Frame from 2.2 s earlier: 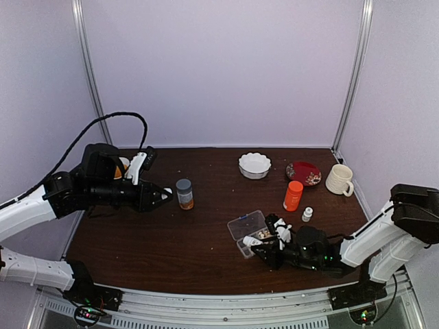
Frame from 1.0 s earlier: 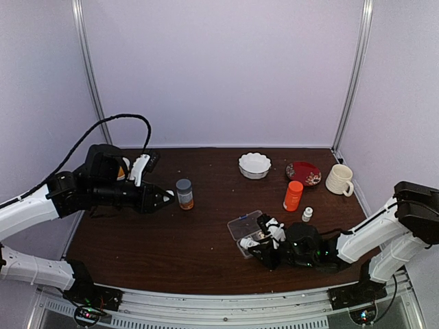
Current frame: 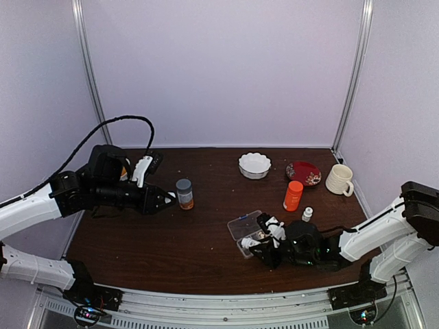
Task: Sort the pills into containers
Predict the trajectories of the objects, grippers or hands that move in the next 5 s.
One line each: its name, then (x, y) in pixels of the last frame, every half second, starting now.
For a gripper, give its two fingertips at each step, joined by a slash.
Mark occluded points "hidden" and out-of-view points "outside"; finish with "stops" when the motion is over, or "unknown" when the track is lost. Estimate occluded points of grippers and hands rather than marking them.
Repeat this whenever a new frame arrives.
robot's right gripper: (251, 248)/(257, 243) (252, 248)/(258, 242) (254, 251)/(260, 245) (256, 254)/(262, 248) (257, 255)/(262, 249) (258, 255)/(264, 249) (258, 255)/(264, 249) (257, 255)/(263, 250) (257, 255)/(263, 249) (255, 250)/(261, 244) (252, 249)/(258, 243)

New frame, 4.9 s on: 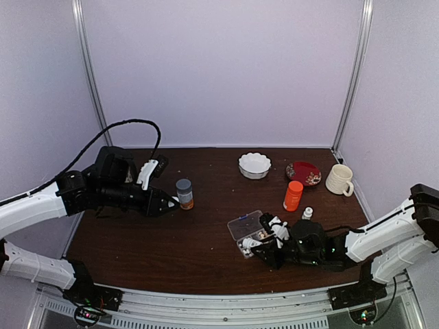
white pill bottle: (252, 245) (249, 244) (249, 244) (251, 243) (261, 230) (271, 191) (248, 151) (227, 157) (221, 157) (219, 156) (218, 155)
white bottle cap: (174, 202) (174, 202) (174, 202) (175, 201) (177, 194) (183, 169) (195, 148) (201, 147) (200, 144) (199, 145) (198, 147)
robot's left gripper: (173, 203)/(178, 205) (173, 203)/(178, 205) (173, 203)/(178, 206) (173, 203)/(178, 206) (177, 194)/(182, 195) (185, 172)/(187, 171) (199, 151)/(200, 147) (205, 153)/(205, 148) (204, 147)/(202, 142) (204, 150)/(202, 145) (205, 155)/(203, 150)
robot's right gripper: (252, 249)/(259, 243) (249, 248)/(256, 242) (251, 249)/(257, 244) (252, 248)/(258, 242) (260, 235)/(265, 228) (275, 198)/(280, 189) (247, 162)/(251, 148) (230, 165)/(233, 150) (222, 166)/(225, 152) (223, 167)/(226, 153) (230, 167)/(234, 152)

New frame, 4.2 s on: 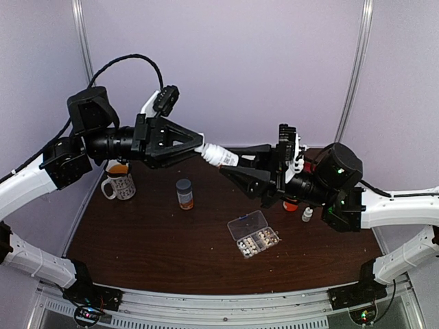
white pill bottle: (220, 156) (219, 156) (217, 155) (216, 156) (219, 163) (218, 165) (219, 171) (218, 177) (217, 182) (216, 182) (216, 176)
white bottle cap: (199, 143) (198, 146) (198, 148) (198, 152) (201, 159) (201, 161) (203, 168) (205, 175) (205, 179) (204, 177) (204, 170)
robot's left gripper: (204, 148)/(202, 142) (205, 155)/(203, 150) (204, 155)/(203, 150) (202, 157)/(201, 152) (205, 163)/(204, 157) (206, 167)/(205, 160) (207, 172)/(208, 165) (207, 177)/(209, 170) (207, 184)/(211, 178) (205, 179)/(209, 175) (206, 171)/(211, 167)
robot's right gripper: (222, 167)/(225, 152) (229, 167)/(232, 153) (220, 166)/(224, 152) (217, 168)/(221, 152) (220, 173)/(223, 157) (220, 175)/(223, 158) (221, 180)/(224, 164) (221, 186)/(224, 170) (218, 194)/(221, 179) (214, 191)/(218, 179) (214, 184)/(219, 173)

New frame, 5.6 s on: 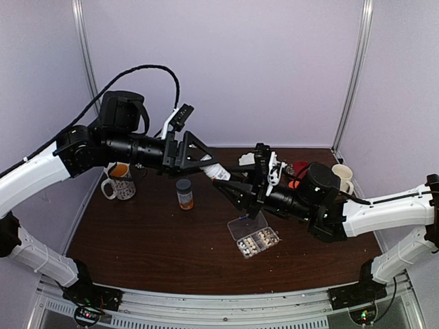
white pill bottle: (217, 172) (215, 173) (212, 179) (211, 180) (211, 180) (211, 179) (209, 177) (211, 174) (216, 175) (219, 177) (223, 179)
white bottle cap: (207, 162) (204, 166) (201, 173) (200, 173) (200, 173) (200, 173) (198, 171) (201, 167) (204, 168) (207, 171) (211, 174)
robot's left gripper: (204, 168)/(218, 160) (193, 160)/(204, 152) (194, 166)/(204, 159) (196, 171)/(204, 165) (199, 173)/(204, 170) (199, 173)/(203, 170) (198, 173)/(202, 169) (203, 170)/(205, 168) (203, 169)/(198, 182) (197, 180)/(192, 193) (193, 158)/(181, 200)
robot's right gripper: (215, 180)/(220, 170) (215, 184)/(220, 173) (213, 190)/(217, 178) (212, 189)/(216, 177) (212, 189)/(216, 177) (211, 189)/(215, 177) (206, 187)/(213, 176) (209, 185)/(214, 175) (214, 189)/(211, 182) (213, 196)/(210, 194) (231, 183)/(226, 180)

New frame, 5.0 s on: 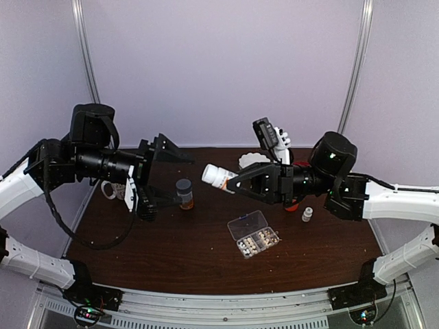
white pill bottle: (222, 179) (242, 177) (232, 175) (213, 171) (208, 174) (207, 175) (206, 175) (206, 175) (207, 177) (210, 179) (205, 184)
white bottle cap: (209, 174) (229, 174) (219, 172) (201, 168) (195, 171) (194, 172) (194, 173) (193, 173) (195, 173) (197, 175) (193, 179)
robot's left gripper: (194, 161)/(182, 201) (173, 123)/(184, 160) (187, 161)/(194, 158) (194, 176)/(200, 168) (195, 176)/(199, 170) (195, 176)/(199, 169) (194, 174)/(197, 168) (193, 175)/(194, 173) (194, 172)/(195, 172) (198, 176)/(199, 176) (197, 181)/(199, 182)
robot's right gripper: (228, 183)/(224, 181) (244, 187)/(245, 176) (234, 186)/(237, 171) (214, 181)/(219, 165) (208, 185)/(212, 169) (208, 185)/(212, 169) (208, 184)/(212, 169) (207, 185)/(212, 170) (205, 186)/(209, 174) (208, 189)/(212, 178) (207, 192)/(220, 161)

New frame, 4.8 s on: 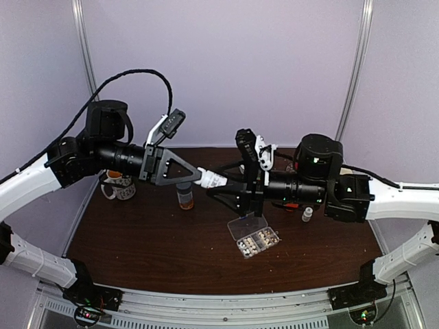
white pill bottle: (212, 180) (192, 191) (184, 214) (181, 226) stops
white bottle cap: (199, 176) (182, 186) (180, 209) (180, 221) stops
robot's left gripper: (199, 176)/(200, 176) (180, 185)/(184, 187) (173, 215)/(179, 217) (176, 219)/(182, 222) (165, 213)/(185, 220) (138, 182)/(164, 192) (110, 173)/(136, 181) (127, 178)/(149, 180) (181, 200)/(191, 202) (218, 206)/(219, 206) (231, 215)/(231, 215)
robot's right gripper: (207, 191)/(215, 171) (221, 196)/(237, 166) (255, 204)/(277, 187) (270, 203)/(292, 190) (278, 198)/(301, 187) (302, 188)/(327, 180) (334, 178)/(360, 177) (326, 176)/(343, 180) (288, 239)/(296, 241) (275, 251)/(275, 251) (276, 253)/(276, 253)

